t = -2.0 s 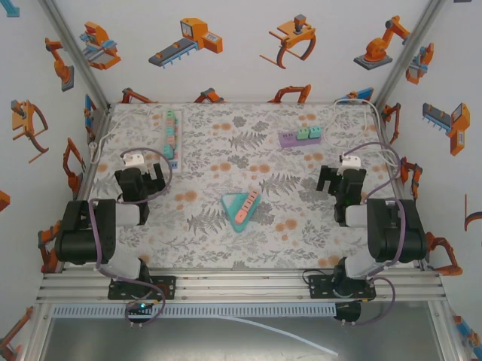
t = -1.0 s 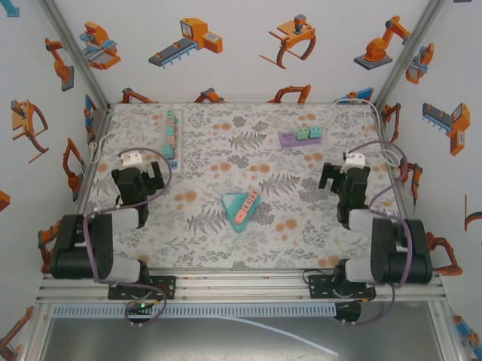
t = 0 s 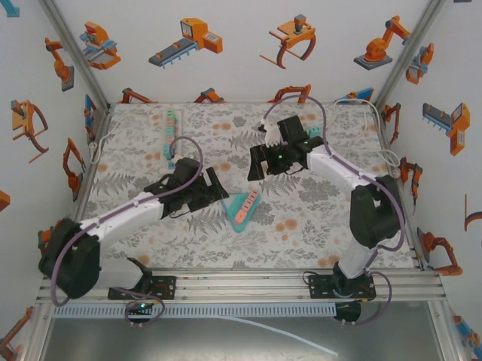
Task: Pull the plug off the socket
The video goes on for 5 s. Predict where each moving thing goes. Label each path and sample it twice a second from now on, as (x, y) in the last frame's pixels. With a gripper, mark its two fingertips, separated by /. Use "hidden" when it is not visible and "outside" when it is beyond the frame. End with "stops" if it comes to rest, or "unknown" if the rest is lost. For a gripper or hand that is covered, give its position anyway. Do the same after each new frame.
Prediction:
teal triangular power strip: (240, 209) (247, 210) (259, 211) (260, 211) (260, 211) (260, 212) (258, 212) (254, 211) stops
dusty pink plug: (253, 196) (260, 199) (273, 210) (274, 212) (274, 212) (274, 213) (271, 214) (269, 213) stops
dusty pink plug: (248, 205) (253, 207) (261, 212) (261, 213) (261, 213) (261, 214) (258, 214) (255, 214) stops
robot's left gripper: (205, 191)/(221, 183) (230, 196)/(237, 192) (239, 188)/(249, 187) (240, 191)/(251, 190) (248, 188)/(260, 190) (249, 195)/(261, 197) (248, 198)/(258, 199) stops
robot's right gripper: (247, 166)/(263, 162) (250, 180)/(262, 178) (263, 194)/(275, 195) (269, 178)/(283, 174) (273, 211)/(279, 191) (267, 222)/(267, 206) (262, 218)/(262, 209) (258, 214)/(258, 206) (257, 217)/(257, 209) stops

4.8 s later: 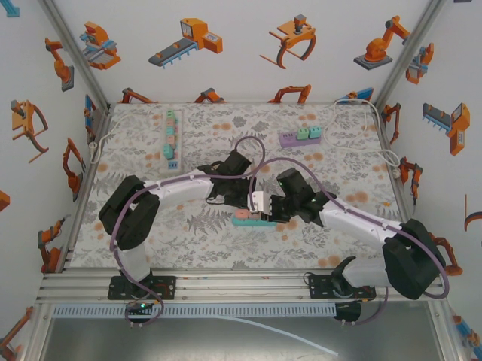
dusty pink plug: (267, 214) (267, 214) (266, 213) (286, 183) (294, 194) (292, 199) (293, 199) hidden hidden hidden hidden
robot's left gripper: (244, 197)/(255, 199) (245, 197)/(256, 199) (244, 193)/(254, 195) (243, 196)/(251, 196) (231, 204)/(244, 203) (225, 194)/(245, 194) (220, 191)/(242, 192) (212, 188)/(235, 188) (210, 190)/(233, 191) (227, 194)/(243, 194) (240, 204)/(249, 204)
robot's right gripper: (257, 217)/(257, 209) (257, 219)/(257, 211) (253, 215)/(253, 206) (276, 167)/(283, 162) (301, 180)/(307, 183) (293, 184)/(300, 189) (299, 172)/(311, 175) (256, 196)/(262, 182) (249, 228)/(248, 212) (248, 227)/(246, 218) (247, 226)/(246, 218)

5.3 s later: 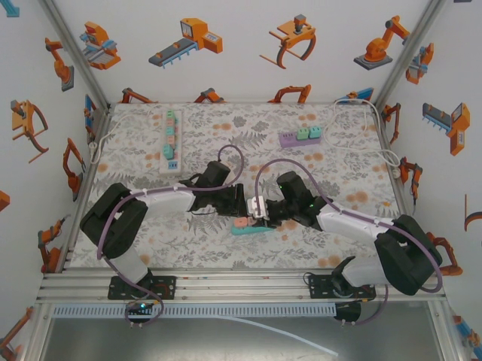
dusty pink plug: (254, 221) (252, 222) (251, 221) (250, 209) (276, 178) (290, 182) (291, 186) stops
robot's left gripper: (240, 205)/(249, 205) (239, 204)/(249, 204) (239, 205)/(248, 205) (238, 203)/(247, 203) (222, 203)/(235, 203) (224, 196)/(242, 199) (219, 194)/(239, 198) (210, 192)/(231, 194) (198, 193)/(218, 191) (193, 196)/(213, 192) (206, 201)/(225, 198)
robot's right gripper: (246, 224)/(245, 216) (247, 228)/(245, 219) (245, 226)/(244, 217) (237, 213)/(237, 204) (285, 155)/(292, 155) (303, 166)/(307, 170) (300, 169)/(305, 174) (305, 158)/(313, 162) (248, 194)/(251, 181) (234, 226)/(229, 212) (232, 230)/(228, 221)

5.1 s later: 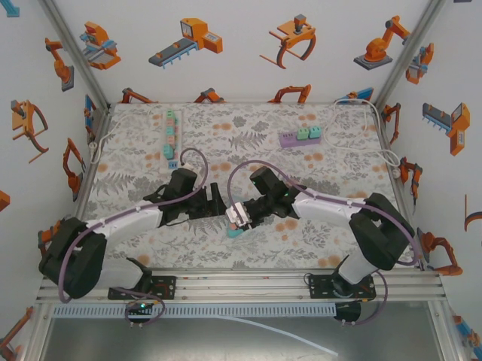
salmon pink plug: (236, 224) (234, 225) (234, 224) (235, 224) (236, 225) (238, 224) (236, 223) (245, 199) (282, 177) (311, 192) (310, 198)
robot's left gripper: (211, 203)/(225, 200) (226, 206)/(234, 204) (231, 206)/(239, 205) (231, 206)/(238, 205) (232, 206)/(240, 205) (232, 206)/(240, 205) (233, 206)/(240, 206) (221, 203)/(230, 203) (225, 211)/(238, 214) (223, 199)/(240, 206) (222, 200)/(240, 207)
robot's right gripper: (231, 230)/(227, 221) (229, 231)/(226, 222) (229, 230)/(226, 221) (229, 230)/(227, 221) (230, 231)/(228, 222) (231, 231)/(229, 222) (228, 232)/(225, 222) (237, 196)/(238, 187) (300, 152)/(306, 154) (322, 184)/(326, 190) (322, 185)/(328, 194)

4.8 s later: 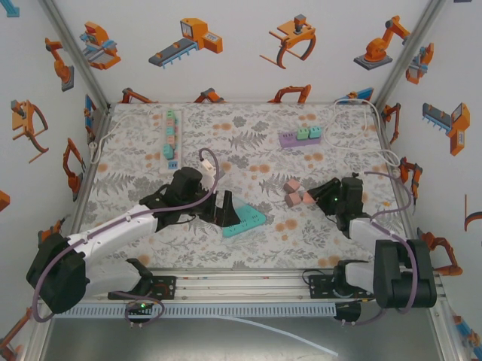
purple power strip: (300, 138) (300, 138) (300, 138) (300, 138) (286, 148) (264, 163) (241, 178) (239, 190) stops
green plug: (303, 133) (303, 133) (303, 133) (303, 133) (289, 142) (266, 157) (243, 172) (240, 184) stops
teal plug: (315, 132) (315, 132) (315, 132) (315, 132) (301, 140) (279, 155) (257, 169) (254, 181) stops
robot's left gripper: (223, 201)/(240, 208) (217, 193)/(236, 201) (203, 160)/(225, 172) (186, 157)/(211, 167) (182, 159)/(208, 165) (177, 164)/(203, 169) (180, 167)/(205, 172) (182, 178)/(206, 181) (180, 181)/(204, 179) (193, 176)/(210, 170) (207, 174)/(216, 170)
robot's right gripper: (320, 184)/(325, 192) (334, 171)/(342, 181) (317, 94)/(332, 90) (296, 128)/(303, 111) (291, 141)/(294, 128) (268, 154)/(268, 144) (233, 179)/(231, 169) (229, 192)/(228, 177) (229, 173)/(229, 153) (252, 173)/(251, 156) (247, 185)/(245, 176)

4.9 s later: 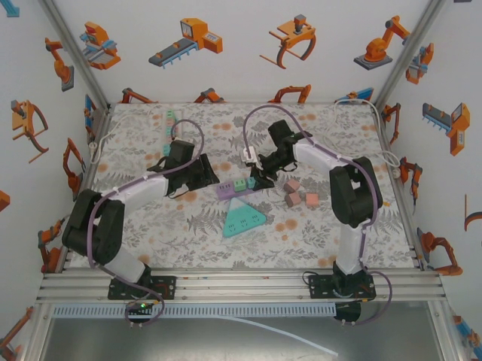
teal plug: (253, 182) (255, 185) (255, 185) (255, 186) (254, 182) (258, 178) (290, 172) (310, 172) (310, 180) stops
robot's left gripper: (205, 173)/(215, 169) (213, 179)/(222, 176) (218, 182)/(226, 179) (218, 182)/(227, 180) (219, 182)/(228, 180) (216, 182)/(228, 180) (219, 168)/(231, 167) (231, 166)/(240, 168) (235, 170)/(246, 174) (233, 168)/(245, 173) (214, 161)/(230, 163)
robot's right gripper: (247, 186)/(245, 175) (247, 184)/(245, 178) (246, 182)/(245, 175) (246, 183)/(245, 177) (243, 183)/(242, 175) (248, 170)/(250, 163) (292, 139)/(297, 141) (322, 159)/(325, 164) (321, 167)/(324, 172) (322, 170)/(328, 178) (302, 141)/(312, 142)

